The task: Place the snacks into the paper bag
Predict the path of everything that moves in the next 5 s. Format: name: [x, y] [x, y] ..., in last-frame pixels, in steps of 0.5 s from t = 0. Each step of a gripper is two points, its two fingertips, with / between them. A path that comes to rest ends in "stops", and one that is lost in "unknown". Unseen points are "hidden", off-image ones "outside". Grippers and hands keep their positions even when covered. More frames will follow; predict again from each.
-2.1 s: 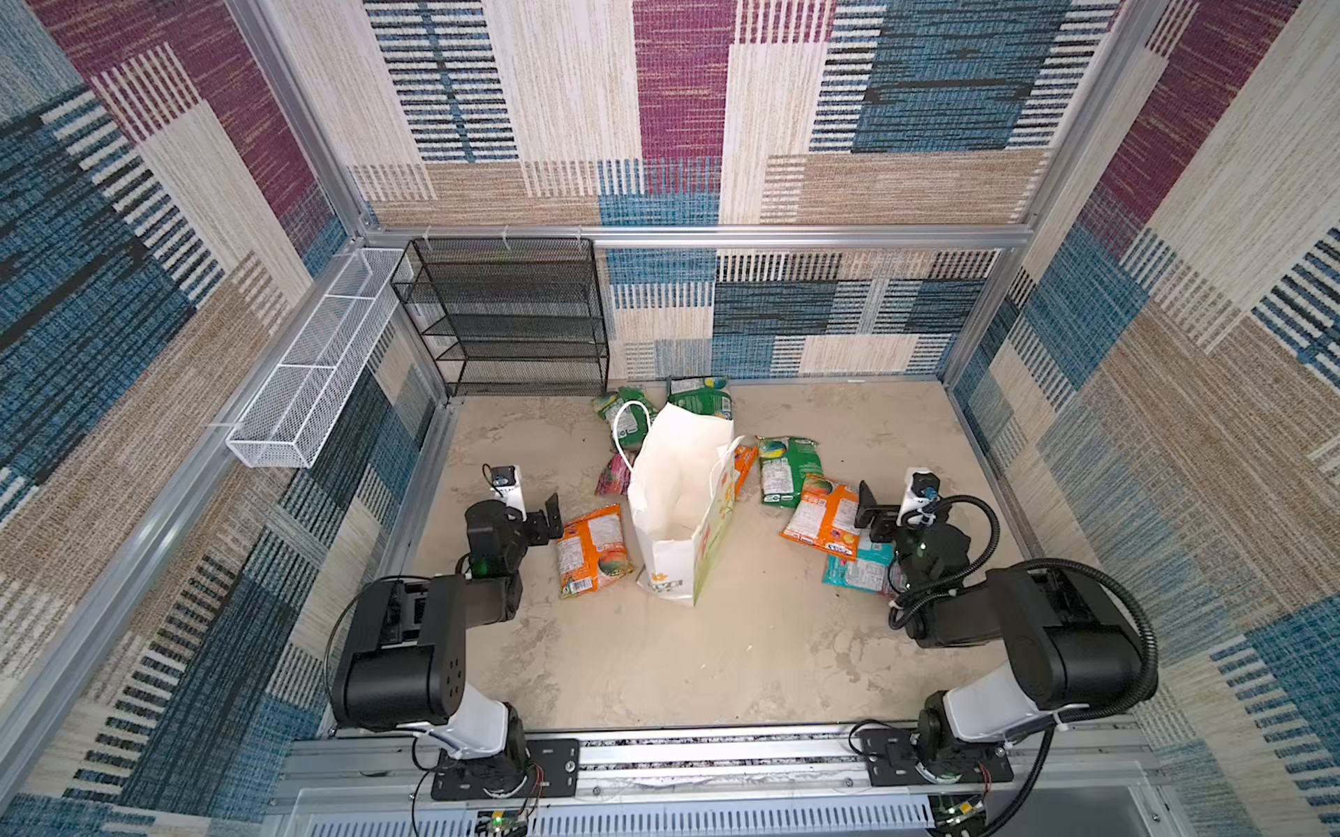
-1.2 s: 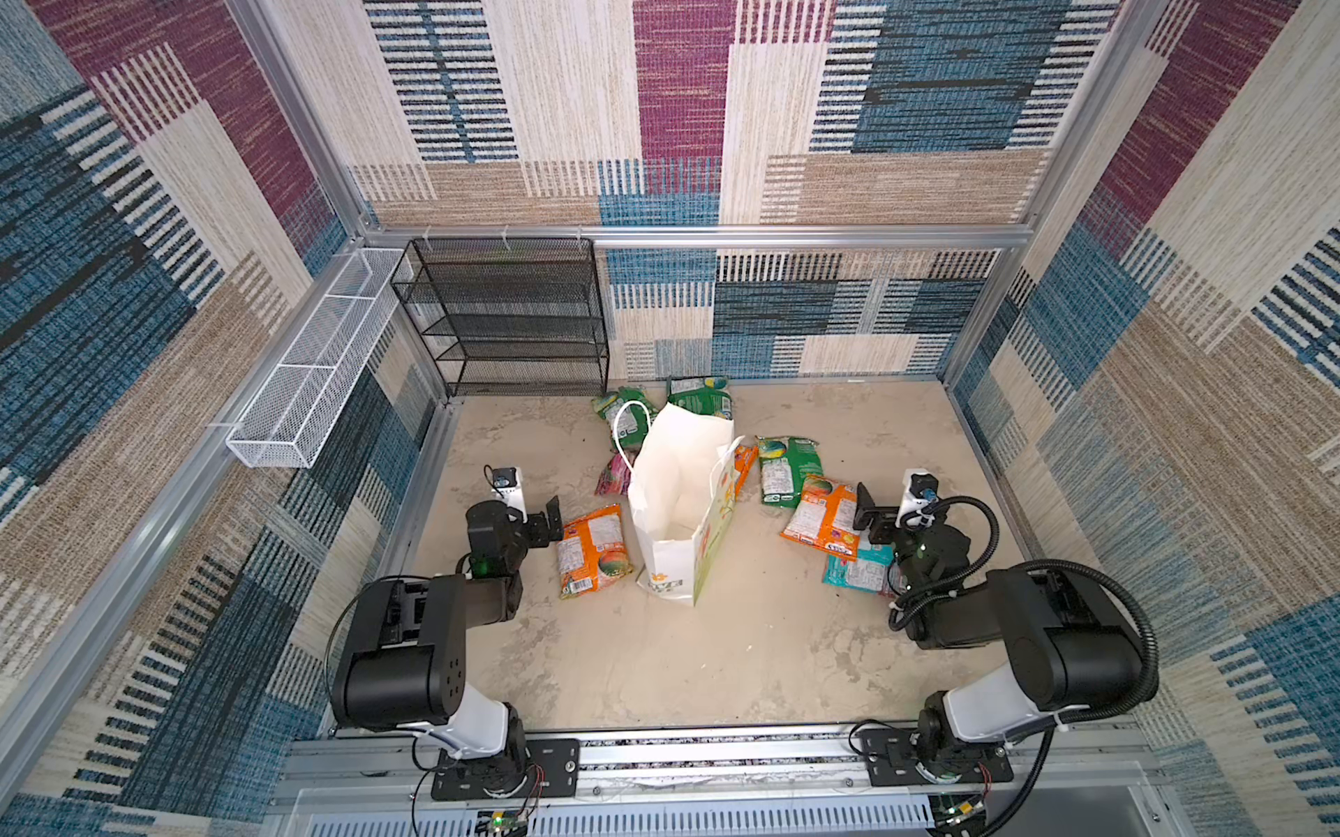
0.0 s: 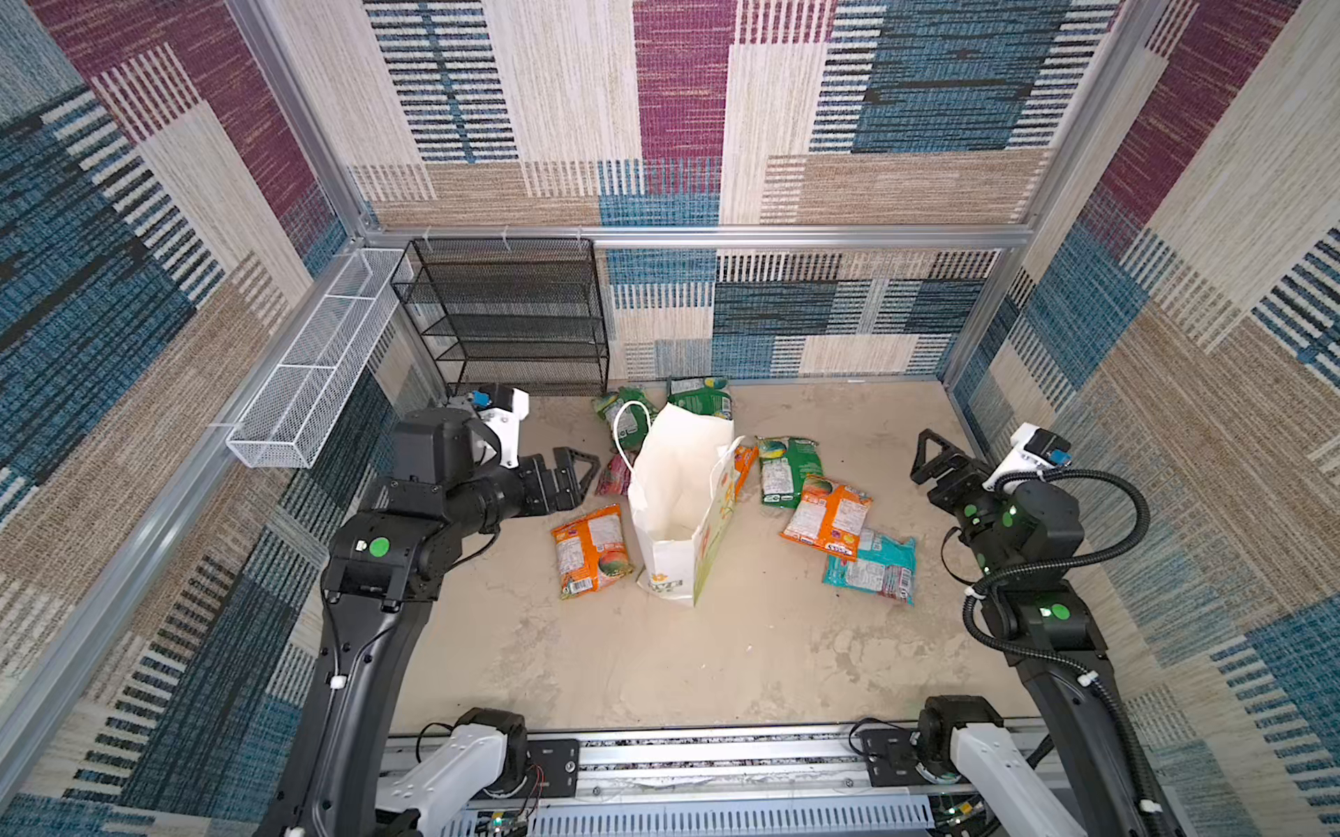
large orange snack packet: [827, 517] [827, 517] [827, 517] [827, 517] [827, 517] [827, 517] [829, 515] [831, 511] [847, 427] [740, 378] [703, 405]
robot's left gripper: [543, 469]/[597, 461] [579, 464]/[635, 468] [606, 453]/[648, 456] [635, 458]/[650, 458] [646, 452]/[648, 451] [635, 459]/[637, 458] [633, 455]/[635, 454] [630, 457]/[631, 456] [627, 463]/[629, 462] [621, 473]/[622, 472] [617, 474]/[619, 473]
robot's right gripper: [923, 433]/[968, 461] [906, 464]/[951, 488] [896, 484]/[941, 509] [890, 496]/[932, 523] [871, 525]/[913, 556] [846, 505]/[888, 529] [836, 502]/[855, 512] [841, 495]/[843, 496] [883, 408]/[885, 408] [787, 346]/[788, 346] [689, 389]/[692, 390]

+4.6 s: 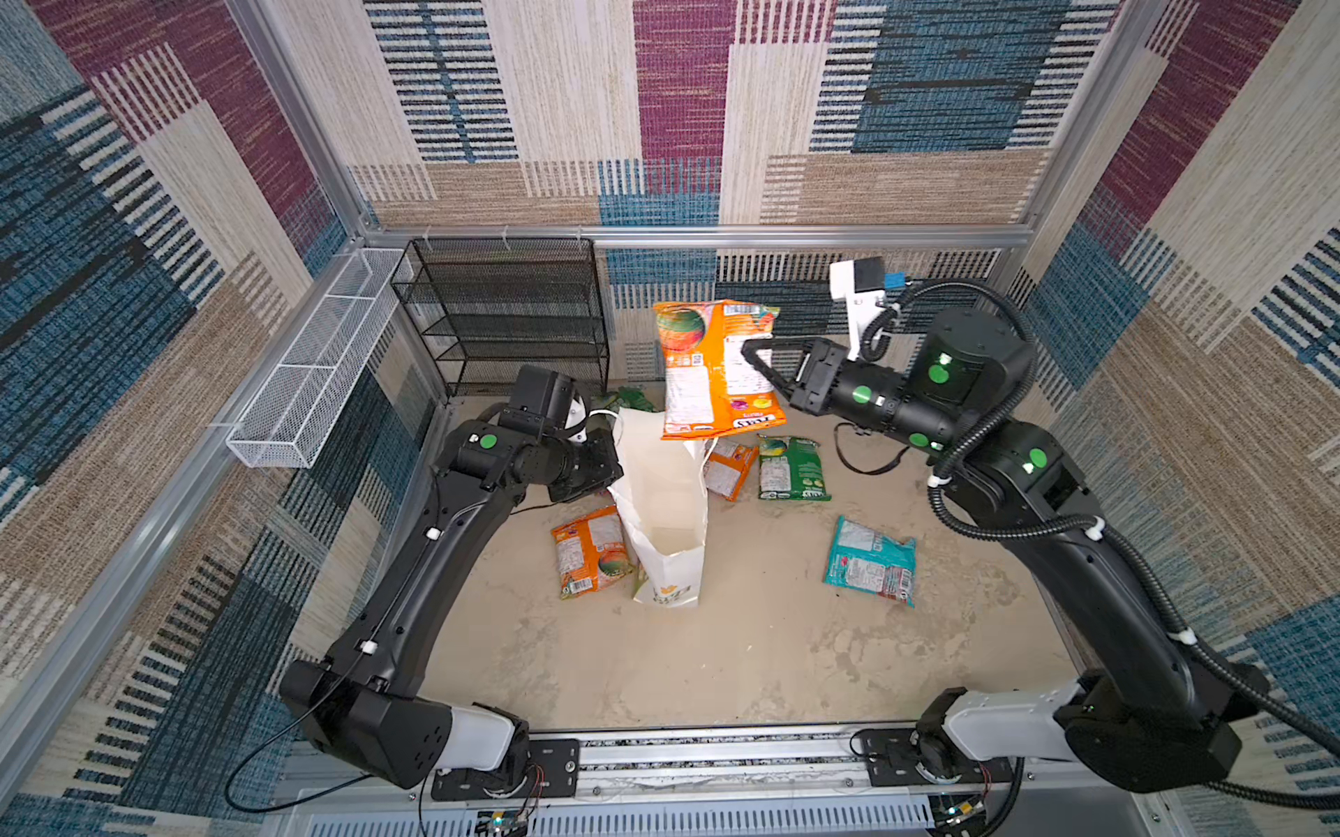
white paper bag: [660, 504] [660, 503] [661, 503] [660, 506] [657, 511] [662, 509] [666, 505] [669, 499] [685, 502] stops
large orange snack packet: [718, 368] [700, 414] [681, 461] [669, 500] [662, 529] [664, 531] [665, 526] [665, 520] hidden hidden [677, 538]
robot's right gripper: [745, 346]/[747, 347] [686, 407]/[689, 407] [677, 439]/[680, 439] [653, 491]/[657, 491] [636, 521]/[640, 520] [647, 447]/[679, 443] [722, 438]/[781, 431] [738, 448]/[739, 448] [770, 436]/[798, 438] [866, 418]/[923, 445] [900, 524]/[937, 568]

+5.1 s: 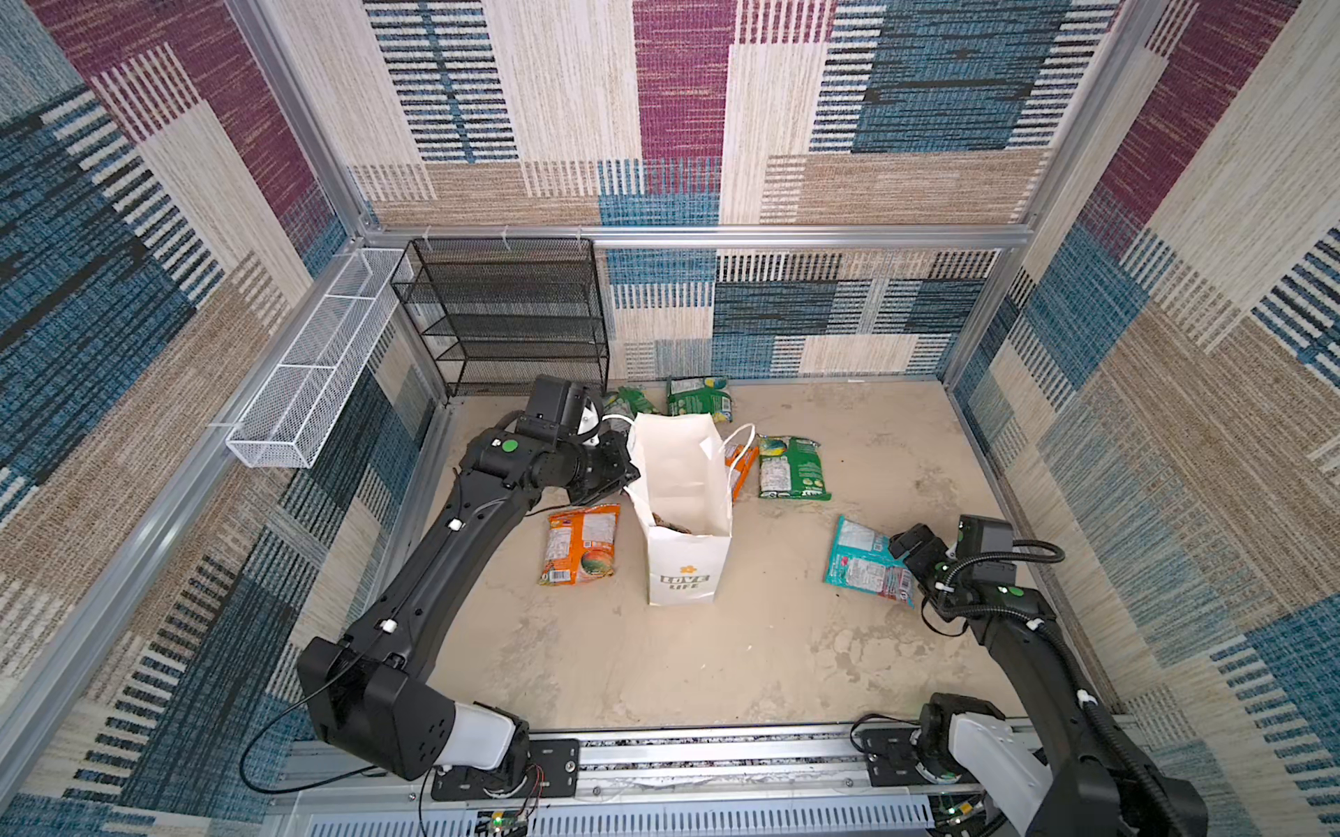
teal snack packet: [871, 561] [844, 545] [834, 540] [836, 540] [843, 514] [831, 396] [735, 371] [712, 409] [703, 454] [701, 485] [681, 522]
robot's right gripper: [893, 539]/[927, 583] [849, 542]/[879, 575] [854, 542]/[881, 567] [857, 549]/[867, 558] [867, 520]/[871, 523] [867, 402]/[870, 404] [762, 359]/[767, 360] [716, 427]/[721, 426] [711, 446]/[717, 445] [703, 452]/[712, 450] [699, 423]/[731, 416]

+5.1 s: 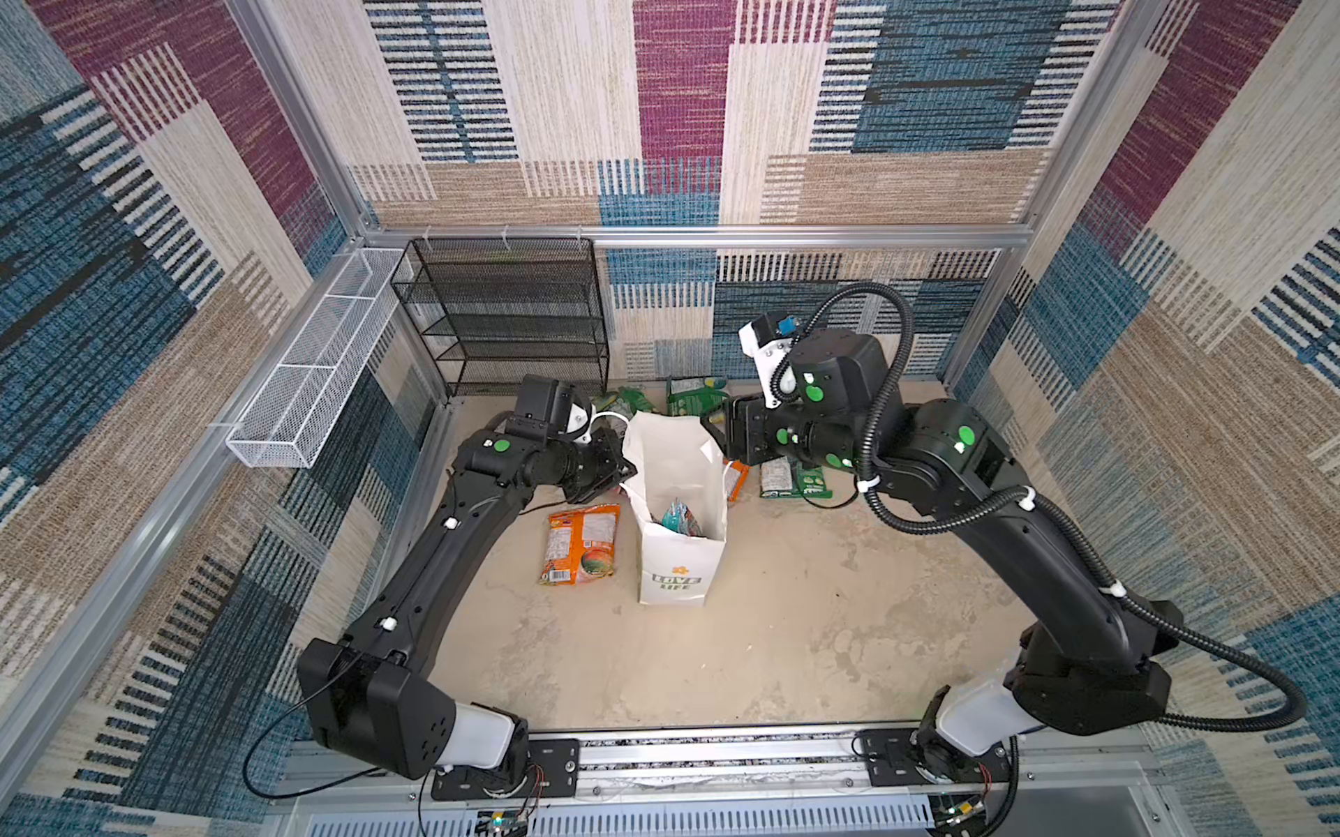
green and yellow Fox's packet: [791, 469] [791, 469] [791, 469] [791, 469] [791, 468] [789, 463] [791, 469] [816, 467] [812, 425] [783, 455] [745, 529]
robot's right gripper: [703, 416]/[740, 409] [802, 393]/[856, 400] [843, 466]/[876, 484] [820, 477]/[842, 490] [814, 478]/[829, 487] [810, 479]/[818, 484] [813, 483]/[814, 483] [826, 453]/[827, 454] [830, 428]/[831, 429] [825, 341]/[825, 342] [784, 344]/[799, 350]

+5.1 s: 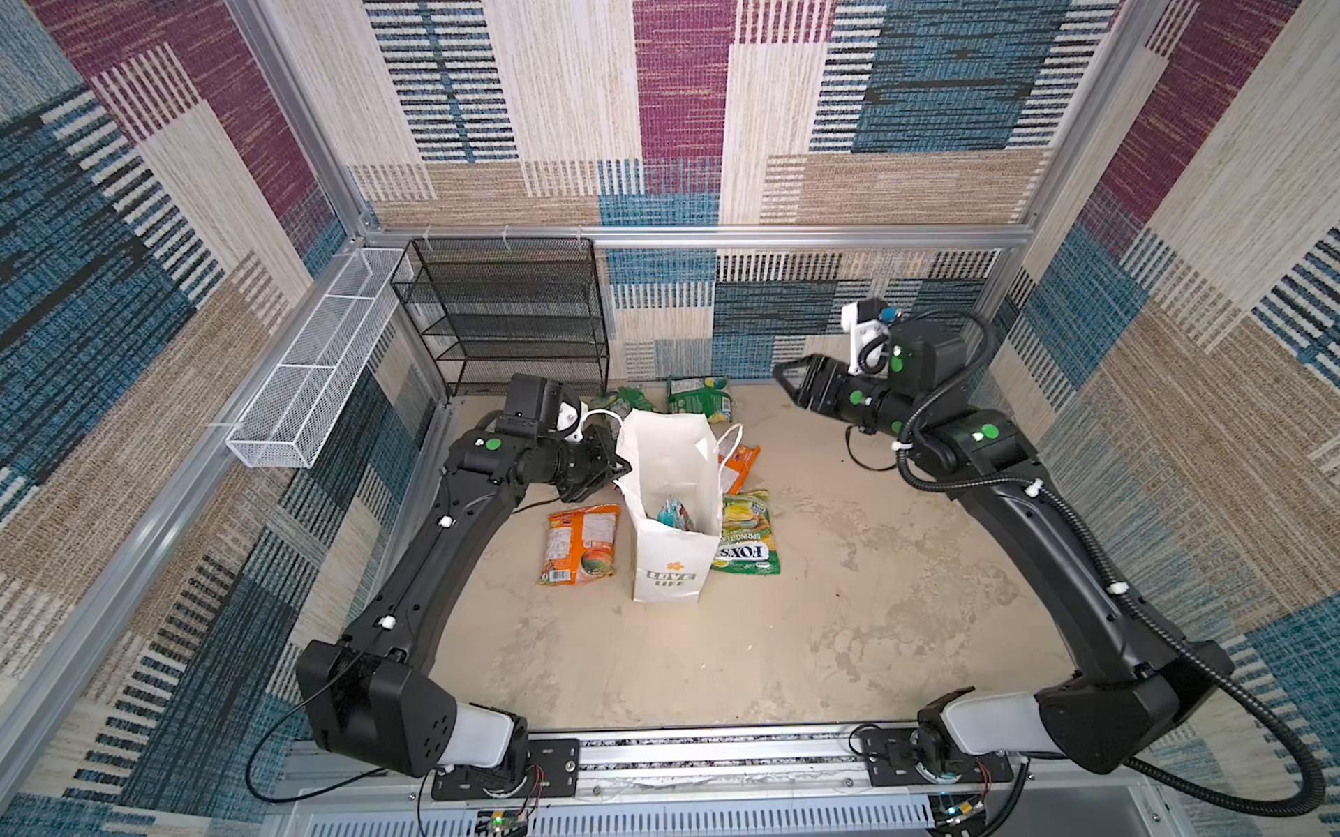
green and yellow Fox's packet: [743, 531] [743, 531] [743, 531] [743, 526] [747, 478] [736, 344] [692, 421] [681, 453] [682, 502] stops
robot's right gripper: [776, 370]/[804, 380] [773, 497]/[810, 514] [739, 509]/[770, 518] [744, 518]/[749, 520] [760, 463]/[766, 465] [761, 322]/[767, 323] [685, 398]/[693, 398] [682, 437]/[690, 436] [671, 424]/[692, 422] [714, 358]/[761, 358] [788, 432]/[822, 448]

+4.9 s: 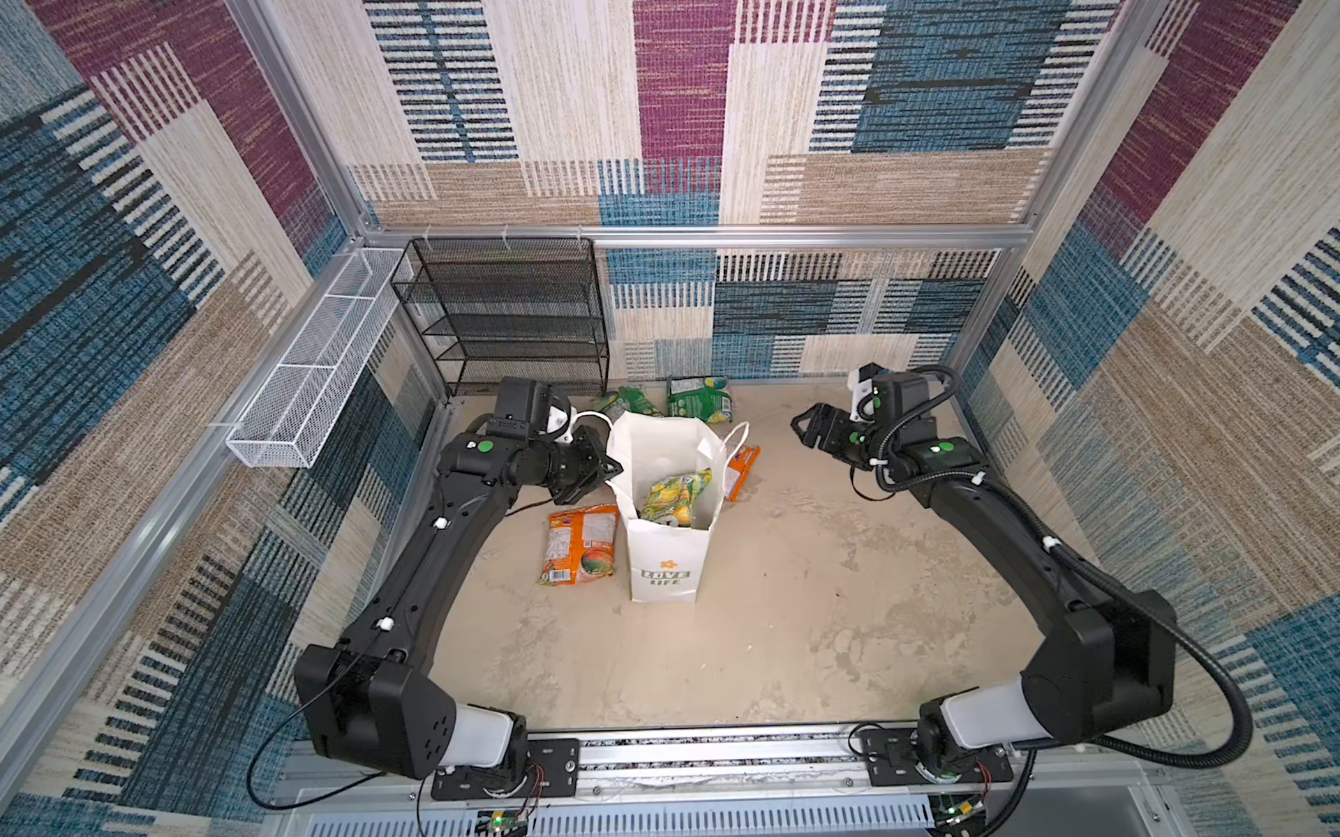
small orange snack packet: [731, 471] [731, 471] [729, 472] [729, 473] [746, 456] [775, 418] [799, 364] [777, 331] [683, 408] [674, 471] [649, 483]
robot's right gripper: [793, 421]/[828, 437] [761, 447]/[784, 459] [744, 459]/[763, 470] [739, 459]/[747, 465] [750, 448]/[751, 449] [773, 404]/[774, 404] [805, 333]/[805, 333] [777, 300]/[778, 300] [678, 379]/[679, 379] [666, 445]/[667, 445] [646, 448]/[651, 448]

